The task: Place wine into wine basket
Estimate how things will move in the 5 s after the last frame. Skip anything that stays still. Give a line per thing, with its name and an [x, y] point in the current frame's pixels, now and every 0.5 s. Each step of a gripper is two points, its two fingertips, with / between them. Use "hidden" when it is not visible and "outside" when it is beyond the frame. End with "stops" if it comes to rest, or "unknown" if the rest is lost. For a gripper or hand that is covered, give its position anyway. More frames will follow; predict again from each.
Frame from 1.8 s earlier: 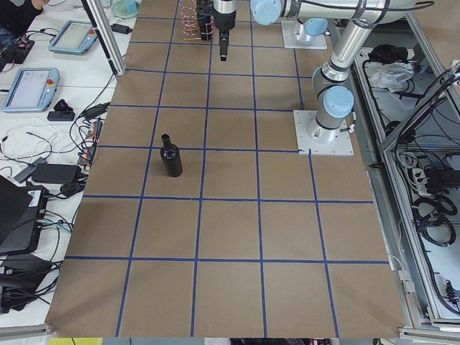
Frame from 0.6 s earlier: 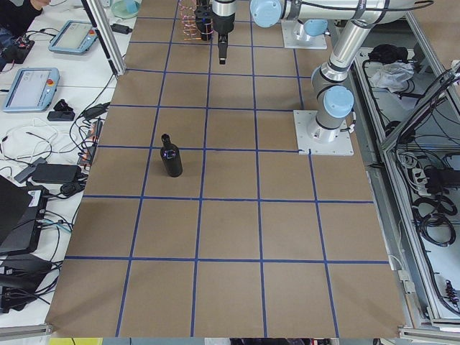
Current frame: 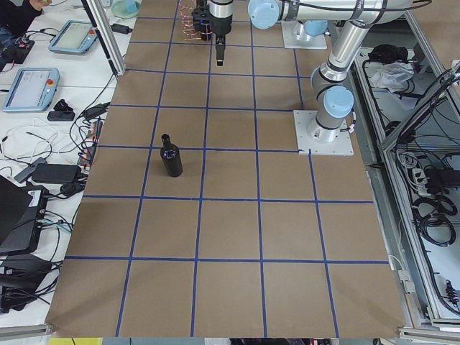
robot's left gripper: [220, 65]/[220, 51] [210, 82]/[211, 66] [197, 108]/[199, 90] [179, 131]/[182, 111] [167, 146]/[170, 126] [165, 152]/[168, 132] [164, 153]/[167, 135] [164, 155]/[167, 137] [168, 152]/[170, 138] [168, 150]/[170, 138] [169, 147]/[170, 140]

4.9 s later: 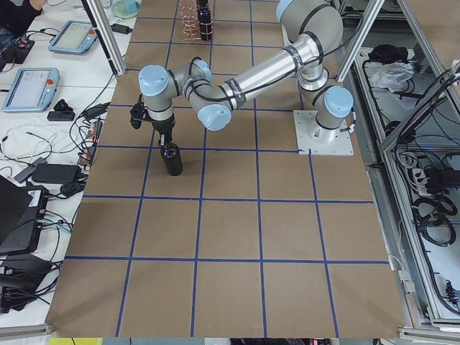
dark wine bottle: [171, 156] [179, 136] [186, 116] [196, 96] [214, 79] [221, 77] [226, 75] stops
robot's left gripper: [168, 148]/[170, 140] [169, 144]/[170, 137] [175, 112]/[176, 106] [196, 83]/[196, 77] [214, 66]/[214, 61] [221, 61]/[222, 57] [222, 63]/[223, 58] [222, 64]/[223, 54] [211, 57]/[212, 43] [196, 71]/[196, 56] [199, 89]/[198, 73]

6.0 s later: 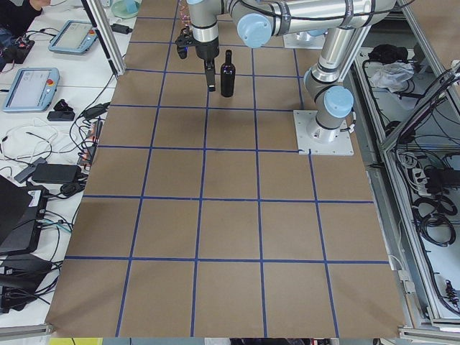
robot's right gripper: outside outside outside outside outside outside outside [218, 33]/[224, 23] [220, 54]/[226, 44] [228, 65]/[233, 53] [229, 65]/[233, 54]

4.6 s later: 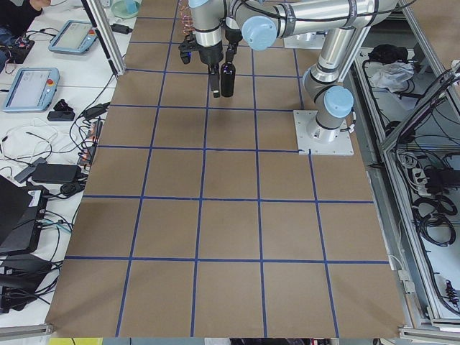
robot's left gripper: [217, 97]/[217, 82] [217, 97]/[217, 82] [217, 96]/[217, 80] [217, 95]/[216, 79] [218, 94]/[218, 79] [218, 94]/[218, 78] [218, 93]/[217, 77] [217, 86]/[217, 70] [217, 76]/[217, 61] [218, 70]/[218, 55] [218, 67]/[219, 52]
robot's right gripper: [229, 66]/[234, 54] [229, 65]/[232, 54] [228, 64]/[231, 54] [228, 64]/[230, 57] [228, 63]/[229, 58] [227, 60]/[228, 56] [230, 25]/[231, 21] outside outside outside outside

